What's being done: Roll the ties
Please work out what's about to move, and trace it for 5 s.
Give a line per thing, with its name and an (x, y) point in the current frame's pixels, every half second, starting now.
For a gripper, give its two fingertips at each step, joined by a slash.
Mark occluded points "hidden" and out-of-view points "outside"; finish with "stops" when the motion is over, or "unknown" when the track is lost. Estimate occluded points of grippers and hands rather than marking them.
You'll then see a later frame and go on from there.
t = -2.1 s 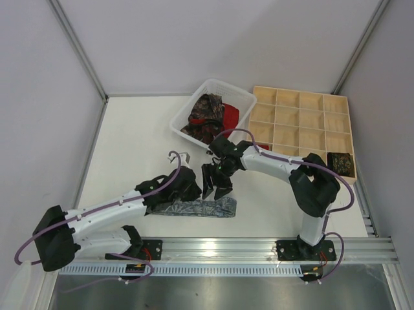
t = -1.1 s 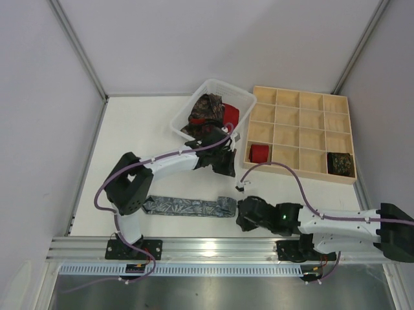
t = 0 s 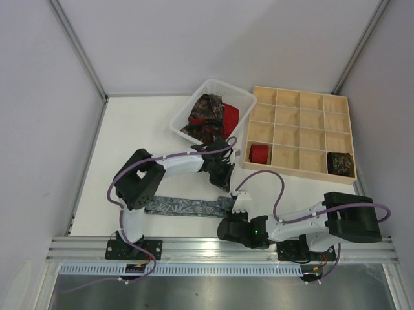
grey patterned tie: (190, 207) (190, 206) (190, 206) (190, 206) (190, 206) (189, 207) (188, 207) (186, 208) (184, 207) stops
robot's left gripper: (229, 191)/(229, 191) (229, 199)/(229, 199) (226, 196)/(226, 196) (214, 182)/(214, 182) (230, 194)/(230, 194) (228, 201)/(228, 201) (225, 203)/(225, 203) (222, 203)/(222, 203) (220, 203)/(220, 203) (211, 202)/(211, 202) (212, 203)/(212, 203)
robot's right gripper: (226, 220)/(226, 220) (226, 214)/(226, 214) (228, 214)/(228, 214) (242, 214)/(245, 215) (243, 200)/(256, 204) (238, 202)/(248, 206) (230, 208)/(238, 212) (223, 205)/(230, 209) (224, 207)/(224, 207) (223, 204)/(224, 205) (217, 201)/(224, 205)

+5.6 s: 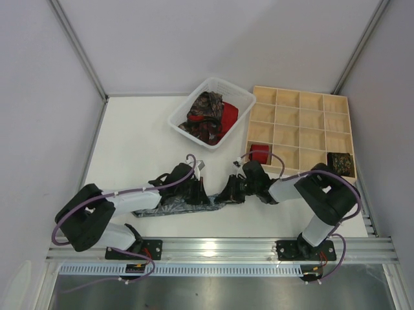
grey patterned tie: (179, 206) (187, 204) (206, 202) (212, 201) (211, 199) (205, 199) (206, 200) (204, 200) (199, 203) (200, 205) (202, 205)
robot's left gripper: (209, 202)/(209, 202) (215, 201)/(215, 201) (239, 202)/(239, 202) (244, 203)/(244, 203) (239, 202)/(239, 202) (222, 189)/(222, 189) (219, 196)/(219, 196) (215, 198)/(215, 198) (206, 195)/(206, 195) (200, 200)/(200, 200) (218, 202)/(218, 202)
robot's right gripper: (217, 201)/(217, 201) (222, 200)/(224, 200) (245, 202)/(248, 202) (248, 202)/(251, 202) (242, 202)/(244, 202) (238, 201)/(241, 201) (233, 200)/(236, 200) (227, 201)/(230, 200) (232, 201)/(234, 201) (237, 201)/(239, 200) (237, 201)/(239, 201)

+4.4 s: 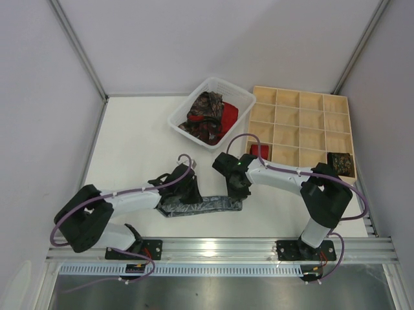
robot's left gripper: (202, 199)/(202, 199) (216, 201)/(216, 201) (228, 205)/(228, 205) (230, 204)/(230, 204) (230, 204)/(230, 204) (232, 206)/(232, 206) (232, 205)/(232, 205) (232, 205)/(232, 205) (226, 205)/(226, 205) (216, 204)/(216, 204) (215, 203)/(215, 203)
robot's right gripper: (236, 200)/(238, 200) (237, 201)/(240, 201) (236, 201)/(239, 201) (236, 201)/(239, 201) (236, 201)/(239, 201) (236, 201)/(239, 201) (233, 202)/(239, 201) (234, 202)/(239, 201) (233, 200)/(234, 200) (231, 201)/(233, 201) (220, 201)/(229, 199)

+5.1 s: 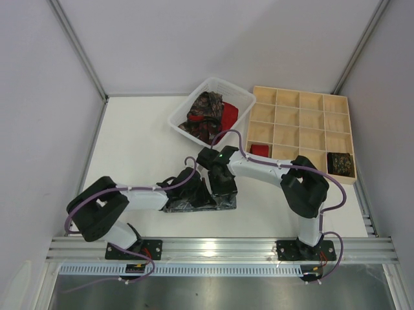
grey patterned tie: (199, 203) (195, 205) (189, 205) (183, 204) (183, 200) (187, 196) stops
robot's left gripper: (215, 203)/(215, 203) (212, 204)/(212, 204) (205, 208)/(205, 208) (198, 194)/(198, 194) (199, 194)/(199, 194) (197, 193)/(197, 193) (199, 188)/(199, 188) (212, 184)/(212, 184) (207, 184)/(207, 184) (204, 188)/(204, 188) (203, 189)/(203, 189)
robot's right gripper: (219, 201)/(229, 199) (212, 202)/(222, 201) (206, 197)/(213, 198) (207, 197)/(207, 197) (205, 197)/(205, 197) (207, 190)/(217, 192) (219, 188)/(224, 189) (223, 185)/(231, 187) (218, 187)/(227, 191) (211, 190)/(219, 195) (204, 193)/(212, 198)

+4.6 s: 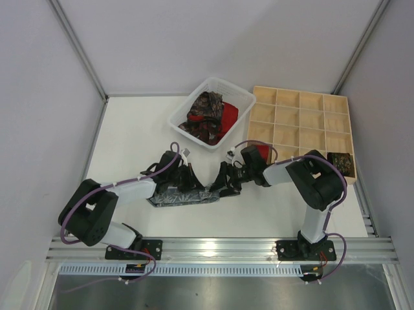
grey patterned tie: (184, 196) (184, 195) (194, 195) (217, 211) (218, 213) (219, 214) (219, 214) (220, 212) (221, 213) (218, 217) (217, 219)
robot's left gripper: (204, 188)/(204, 188) (203, 189)/(203, 189) (202, 188)/(202, 188) (216, 199)/(216, 199) (220, 203)/(220, 203) (232, 202)/(232, 202) (237, 208)/(237, 208) (237, 207)/(237, 207) (236, 206)/(236, 206) (231, 208)/(231, 208) (230, 208)/(230, 208)
robot's right gripper: (210, 191)/(218, 195) (204, 194)/(211, 198) (214, 197)/(217, 197) (244, 212)/(247, 213) (252, 211)/(256, 211) (247, 212)/(251, 212) (245, 210)/(249, 210) (240, 209)/(249, 207) (240, 206)/(251, 204) (236, 205)/(242, 203) (231, 201)/(236, 199)

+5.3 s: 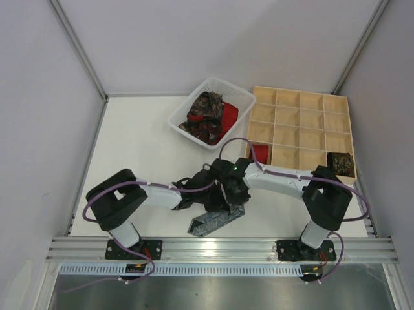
grey patterned tie: (217, 220) (219, 220) (219, 220) (222, 218) (223, 217) (224, 216) (221, 208) (205, 202) (198, 200) stops
robot's left gripper: (230, 209)/(230, 209) (230, 207)/(230, 207) (235, 212)/(235, 212) (235, 212)/(235, 212) (233, 209)/(233, 209) (226, 222)/(226, 222) (220, 210)/(220, 210) (204, 202)/(205, 202) (193, 206)/(196, 206) (194, 213)/(197, 213) (195, 214)/(198, 213)
robot's right gripper: (236, 206)/(240, 205) (242, 211)/(246, 211) (237, 216)/(247, 214) (234, 211)/(253, 207) (236, 199)/(255, 200) (240, 185)/(257, 187) (233, 180)/(244, 182) (225, 178)/(234, 180) (213, 165)/(227, 165) (207, 186)/(219, 179) (209, 198)/(218, 187)

